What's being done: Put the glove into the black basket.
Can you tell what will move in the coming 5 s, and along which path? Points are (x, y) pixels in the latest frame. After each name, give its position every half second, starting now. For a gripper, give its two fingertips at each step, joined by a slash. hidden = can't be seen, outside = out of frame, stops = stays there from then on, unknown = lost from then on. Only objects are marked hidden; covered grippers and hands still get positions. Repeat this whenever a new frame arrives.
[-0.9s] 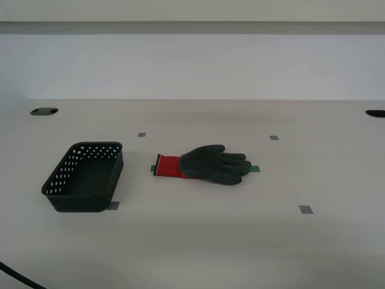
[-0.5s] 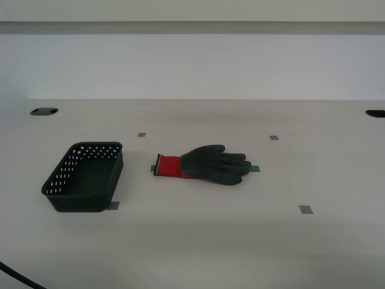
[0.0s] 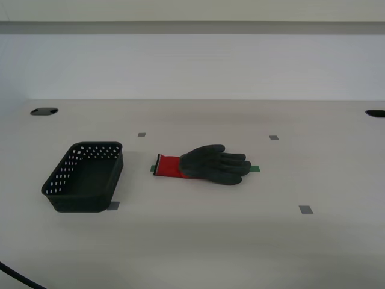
black glove with red cuff: (206, 165) (206, 165) (206, 165) (206, 165) (206, 165) (206, 165) (208, 164) (210, 164) (210, 164) (207, 165) (221, 149)
robot's left gripper: outside outside outside (160, 62)/(160, 62) (197, 127)/(197, 127) (205, 140)/(209, 142) (199, 164)/(212, 170) (214, 153)/(233, 160) (209, 164)/(222, 170) (213, 171)/(213, 171) (210, 165)/(210, 165)

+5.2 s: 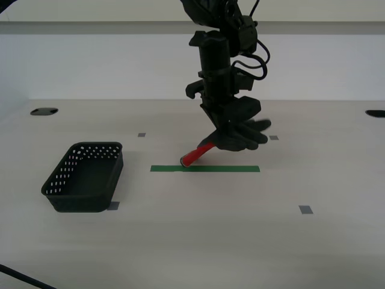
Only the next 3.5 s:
black glove with red cuff: (230, 138) (209, 99) (115, 67) (87, 116) (83, 143) (81, 160) (80, 166) (80, 166)
robot's left gripper: (225, 131)/(225, 131) (203, 86)/(203, 86) (110, 44)/(110, 44) (71, 125)/(71, 125) (83, 160)/(83, 160) (80, 163)/(81, 163) (68, 145)/(87, 145) (82, 125)/(82, 125)

